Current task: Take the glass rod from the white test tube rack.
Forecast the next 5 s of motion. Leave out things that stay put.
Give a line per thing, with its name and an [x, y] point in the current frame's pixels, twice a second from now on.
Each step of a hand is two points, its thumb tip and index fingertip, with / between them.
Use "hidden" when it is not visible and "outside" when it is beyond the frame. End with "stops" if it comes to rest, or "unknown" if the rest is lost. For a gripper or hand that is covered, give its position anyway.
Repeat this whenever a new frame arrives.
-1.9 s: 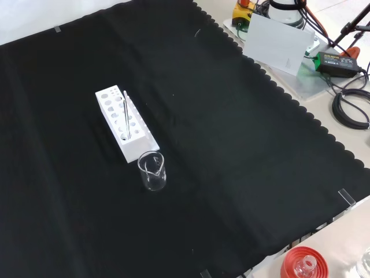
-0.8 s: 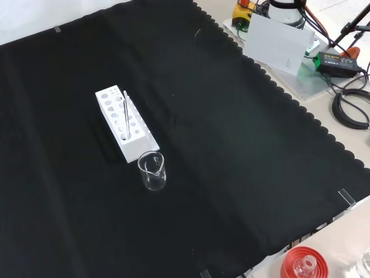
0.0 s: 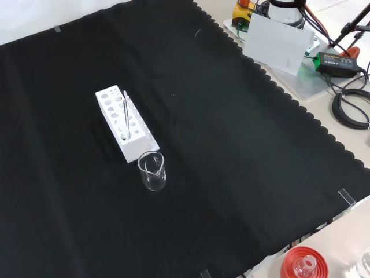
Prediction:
white robot hand: outside outside outside outside outside outside outside [150, 14]/[91, 12] [145, 15]/[87, 14] [142, 32]/[85, 34] [143, 50]/[87, 57]

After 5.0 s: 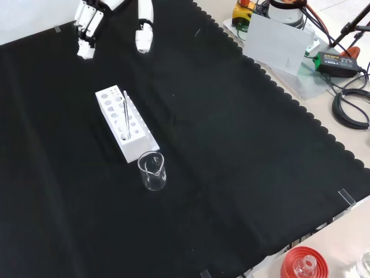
white robot hand: [143, 50]/[87, 57] [145, 61]/[91, 70] [145, 71]/[93, 81] [143, 77]/[93, 87] [143, 87]/[94, 99] [146, 96]/[100, 108] [147, 102]/[102, 114] [145, 105]/[105, 117] [142, 108]/[106, 119] [139, 110]/[110, 119] [134, 108]/[114, 116]

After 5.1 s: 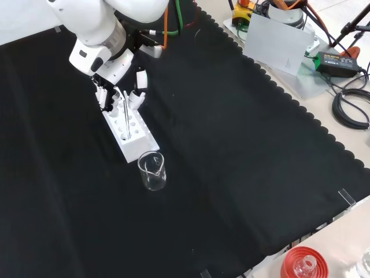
clear glass rod: [127, 129] [127, 129] [127, 129] [126, 129] [125, 127] [125, 120] [126, 111] [127, 107] [128, 107] [128, 106] [130, 100]
white robot hand: [133, 107]/[114, 115] [132, 109]/[117, 115] [130, 109]/[119, 114] [127, 108]/[120, 111] [127, 104]/[120, 107] [128, 97]/[120, 99] [130, 87]/[121, 89] [131, 83]/[122, 84] [132, 83]/[123, 84] [133, 81]/[124, 82] [135, 73]/[126, 74]

